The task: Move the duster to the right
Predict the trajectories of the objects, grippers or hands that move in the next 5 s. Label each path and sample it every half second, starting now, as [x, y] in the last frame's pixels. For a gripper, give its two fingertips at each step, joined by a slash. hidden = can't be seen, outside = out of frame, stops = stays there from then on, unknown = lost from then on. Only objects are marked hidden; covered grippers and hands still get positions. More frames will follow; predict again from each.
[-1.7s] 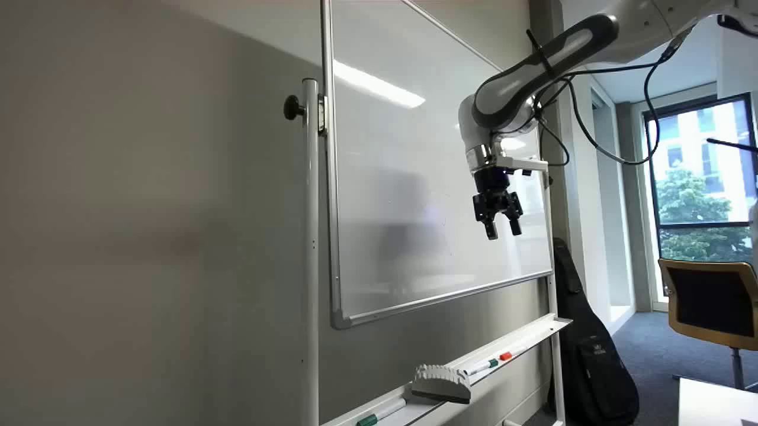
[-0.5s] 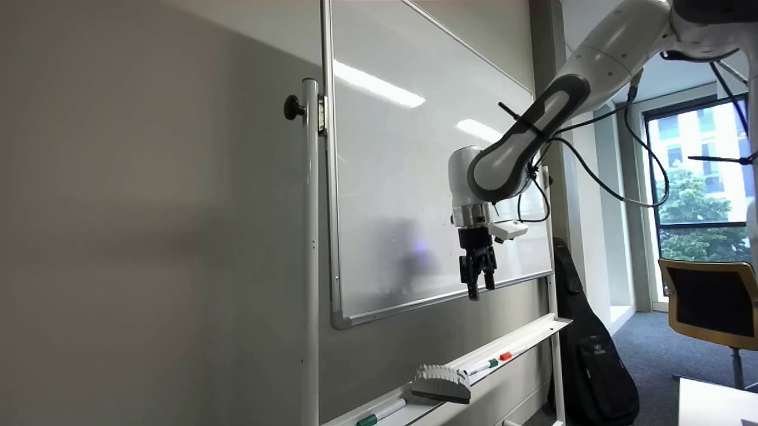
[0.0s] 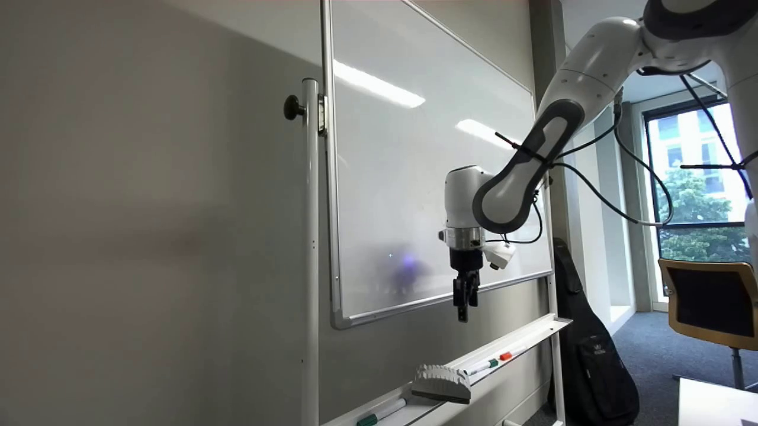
gripper: [472, 306]/[463, 321] [472, 307]/[463, 322] [472, 307]/[463, 322] [472, 307]/[463, 322] [466, 323]/[459, 340] [456, 344]/[452, 364] [452, 361]/[451, 383] [449, 365]/[450, 390] [445, 365]/[447, 392] [446, 375]/[449, 401] [446, 381]/[448, 400]

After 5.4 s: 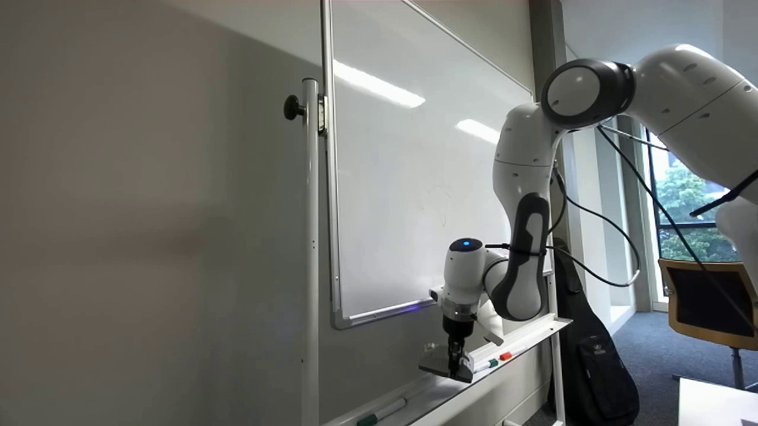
grey whiteboard duster: [447, 363] [468, 344] [492, 345] [498, 344] [497, 342] [496, 340] [497, 342] [497, 345] stops
gripper: [453, 361]/[452, 377] [475, 340]/[468, 354] [501, 346]/[491, 358] [519, 342]/[507, 351] [513, 339]/[501, 348] [505, 337]/[494, 346] [505, 348]/[494, 357] [507, 346]/[493, 359] [505, 338]/[489, 354] [496, 316]/[484, 334] [513, 310]/[507, 328]

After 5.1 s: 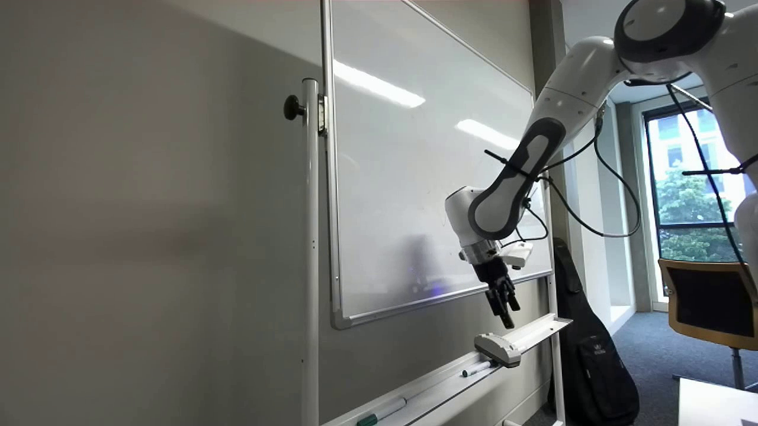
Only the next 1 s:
gripper: [516, 311]/[510, 328] [520, 310]/[516, 325] [509, 293]/[502, 307]

